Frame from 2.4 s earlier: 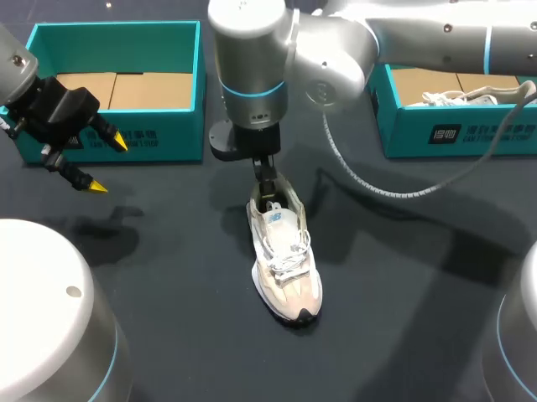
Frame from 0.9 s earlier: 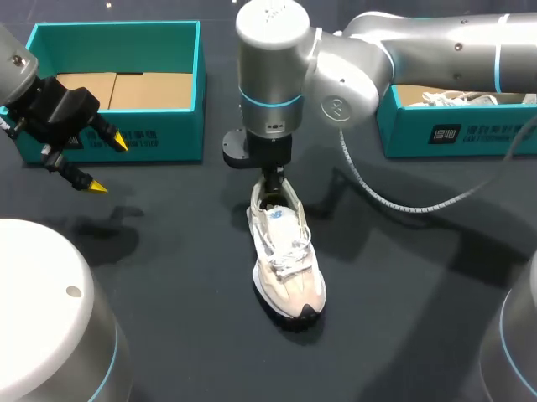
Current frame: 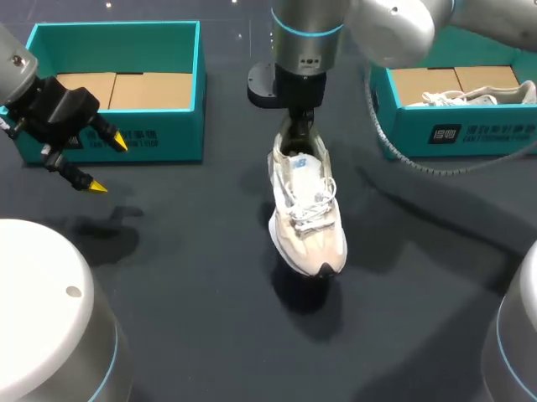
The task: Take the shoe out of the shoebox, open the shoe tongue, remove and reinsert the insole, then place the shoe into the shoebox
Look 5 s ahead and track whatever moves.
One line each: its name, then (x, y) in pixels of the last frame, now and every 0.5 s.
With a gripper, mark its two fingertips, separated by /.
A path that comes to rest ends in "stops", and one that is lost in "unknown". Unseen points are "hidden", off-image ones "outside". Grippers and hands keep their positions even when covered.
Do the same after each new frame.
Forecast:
beige and white sneaker: (307, 199) (316, 196) (348, 150) (399, 110) (412, 99) (454, 64) (466, 43) (490, 31) (504, 25) (498, 28) (485, 13)
robot's right gripper: (295, 142)/(295, 135) (302, 136)/(302, 129) (339, 86)/(339, 78) (385, 48)/(383, 40) (394, 44)/(393, 36) (446, 7)/outside outside outside outside outside outside

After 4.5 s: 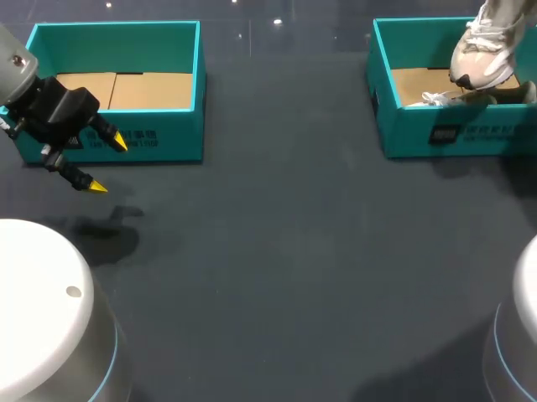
beige and white sneaker: (498, 28) (485, 13) (478, 8) (479, 8) (484, 16) (477, 23) (469, 34) (464, 44) (463, 51) (464, 57) (464, 62)
robot's right gripper: outside outside outside outside outside outside (533, 36)/outside (526, 44)/(535, 43) (524, 51)/(532, 50) (524, 59)/(532, 59) (523, 67)/(531, 66)

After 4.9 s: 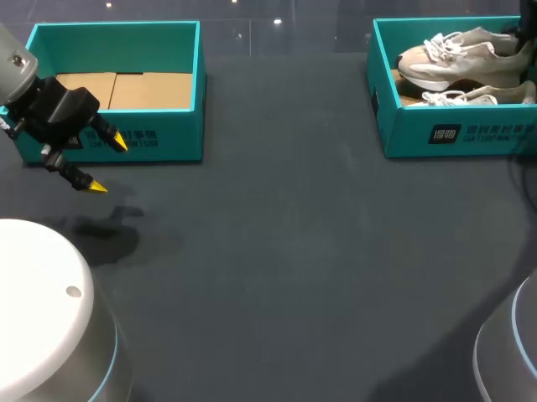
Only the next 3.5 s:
beige and white sneaker: (464, 61) (461, 65) (459, 69) stops
robot's right gripper: (525, 65)/(533, 64) (521, 69)/(529, 69) (516, 73)/(523, 73) (511, 76)/(519, 76) (511, 75)/(519, 75) (508, 76)/(522, 75) (500, 69)/(527, 68) (497, 49)/(532, 48)

